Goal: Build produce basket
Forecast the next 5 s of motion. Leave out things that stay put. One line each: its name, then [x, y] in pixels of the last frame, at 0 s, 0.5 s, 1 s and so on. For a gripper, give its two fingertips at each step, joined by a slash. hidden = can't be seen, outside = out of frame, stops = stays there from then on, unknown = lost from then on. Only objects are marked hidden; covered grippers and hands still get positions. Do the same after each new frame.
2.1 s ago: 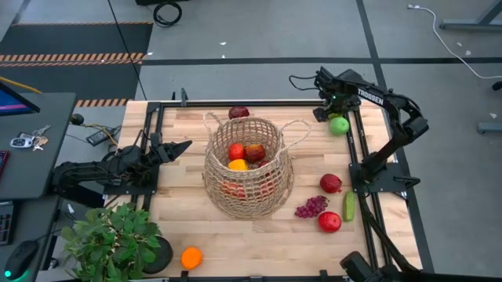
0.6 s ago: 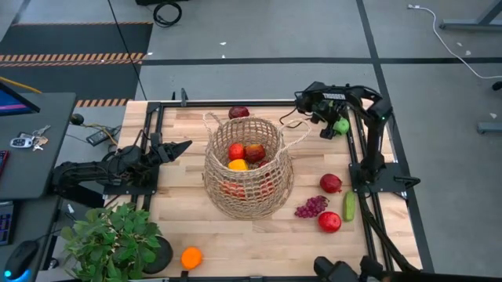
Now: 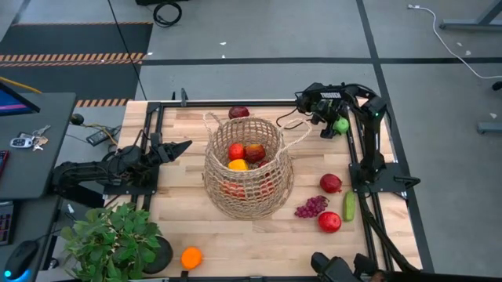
green apple: [340, 126] [337, 125] [315, 117] [283, 94] [263, 82] [252, 77] [247, 89] [244, 104] [245, 116] [243, 130] [237, 143]
robot's right gripper: [338, 136]/[344, 121] [338, 134]/[343, 121] [324, 127]/[331, 114] [280, 107]/[287, 96] [261, 91]/[264, 80] [255, 90]/[247, 80] [253, 100]/[243, 90] [246, 116]/[242, 109] [248, 127]/[247, 120] [249, 139]/[249, 128] [239, 158]/[240, 144]

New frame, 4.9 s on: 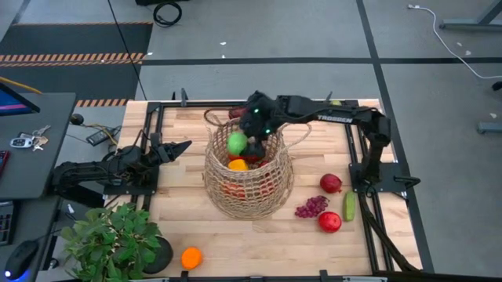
green apple: [238, 143] [235, 143] [224, 161] [227, 167] stops
yellow fruit: [238, 167] [238, 167] [239, 167] [247, 166] stops
robot's right gripper: [241, 155]/[241, 141] [236, 155]/[239, 141] [239, 157]/[242, 141] [233, 128]/[237, 110] [259, 102]/[266, 84] [292, 114]/[299, 97] [307, 134]/[308, 119] [302, 193]/[301, 173] [328, 213]/[329, 191] [343, 225]/[341, 202] [340, 232]/[338, 210]

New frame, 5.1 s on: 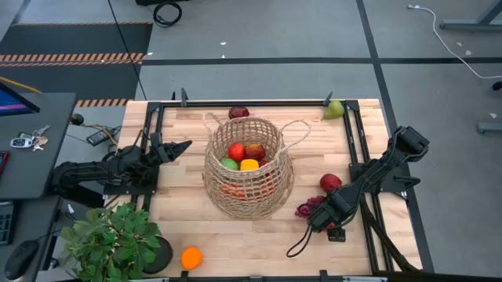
bright red apple: [329, 222] [323, 229] [324, 230] [296, 208] [275, 177] [264, 140] [251, 136] [246, 136] [248, 138] [249, 153] [247, 153]
robot's right gripper: [337, 233]/[336, 211] [326, 240]/[326, 220] [328, 242]/[329, 225] [301, 229]/[304, 219] [277, 180]/[270, 179] [263, 148]/[259, 142] [240, 146]/[246, 134] [245, 147]/[253, 133] [247, 148]/[255, 134] [254, 160]/[244, 144] [250, 162]/[242, 144]

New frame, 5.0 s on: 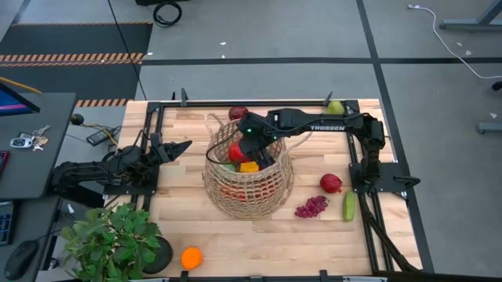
bright red apple: [247, 153] [246, 154] [239, 159] stops
red pomegranate: [330, 183] [330, 183] [330, 183] [330, 183] [330, 183] [330, 183] [330, 183] [329, 183] [326, 183] [324, 183] [316, 187]
robot's right gripper: [250, 162]/[242, 144] [253, 164]/[249, 144] [243, 141]/[244, 119] [262, 146]/[262, 123] [297, 181]/[299, 156] [318, 187]/[328, 171] [329, 185]/[341, 170] [325, 186]/[337, 172] [324, 191]/[336, 177] [322, 192]/[331, 178] [313, 188]/[321, 174]

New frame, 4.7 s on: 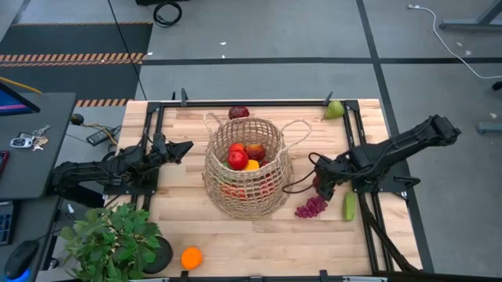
red pomegranate: [323, 183] [312, 190] [298, 195] [284, 176] [278, 150] [277, 127] [271, 110] [246, 115] [236, 120] [240, 131] [246, 147]
robot's left gripper: [193, 144]/[192, 142] [195, 148]/[194, 147] [196, 156]/[195, 156] [197, 161]/[197, 161] [199, 163]/[199, 164] stops
robot's right gripper: [319, 190]/[328, 176] [311, 191]/[317, 176] [298, 203]/[298, 190] [287, 185]/[281, 175] [283, 153]/[274, 143] [281, 131]/[274, 121] [276, 112]/[271, 105] [245, 115]/[242, 110] [237, 134]/[233, 113] [242, 142]/[234, 122] [252, 156]/[247, 136]

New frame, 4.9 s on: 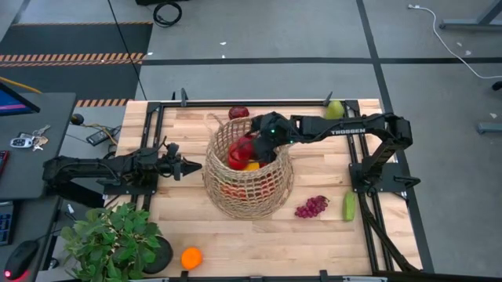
red pomegranate: [245, 148] [250, 142] stops
dark red apple: [238, 114] [238, 114] [238, 114] [238, 114] [238, 114] [238, 114] [240, 114] [243, 112] [244, 105] [245, 98] [245, 91]
robot's right gripper: [251, 156]/[244, 137] [251, 153]/[250, 132] [246, 149]/[246, 127] [241, 103]/[250, 83] [241, 102]/[249, 91] [227, 111]/[234, 99] [236, 123]/[242, 109] [239, 120]/[244, 108] [240, 110]/[245, 98] [239, 95]/[245, 83] [246, 96]/[249, 82]

